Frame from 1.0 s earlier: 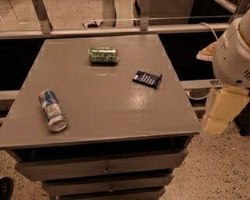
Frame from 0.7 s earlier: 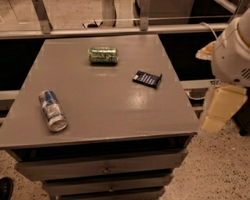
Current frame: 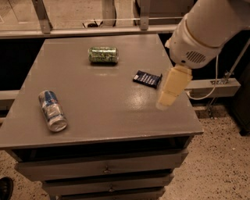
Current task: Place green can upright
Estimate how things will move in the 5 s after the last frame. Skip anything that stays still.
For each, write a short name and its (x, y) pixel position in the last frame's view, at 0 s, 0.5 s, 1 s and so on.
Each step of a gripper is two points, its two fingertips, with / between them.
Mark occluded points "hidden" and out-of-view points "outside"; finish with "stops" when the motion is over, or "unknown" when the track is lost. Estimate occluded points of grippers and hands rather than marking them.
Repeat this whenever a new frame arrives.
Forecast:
green can: (103, 55) (103, 55) (103, 55) (103, 55) (103, 55) (103, 55) (103, 55) (102, 55) (100, 55) (92, 50) (89, 44)
robot gripper: (161, 107)/(166, 45) (143, 96)/(151, 42) (124, 85)/(137, 39) (107, 75)/(121, 37) (90, 68)/(103, 39) (86, 66)/(97, 39) (87, 68)/(96, 41) (91, 68)/(97, 46) (91, 64)/(95, 49) (85, 56)/(89, 41) (80, 48)/(86, 34)

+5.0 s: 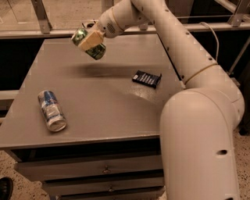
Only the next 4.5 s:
green can: (89, 44) (92, 46) (95, 48) (99, 49) (101, 49) (105, 49) (111, 49) (115, 54) (121, 57) (125, 56)
robot gripper: (80, 48)/(86, 34) (84, 50)/(90, 36) (88, 52)/(93, 38) (91, 52)/(97, 39) (94, 51)/(99, 39) (98, 51)/(103, 39) (103, 51)/(108, 39) (108, 55)/(113, 44) (114, 58)/(119, 47) (118, 61)/(124, 47)

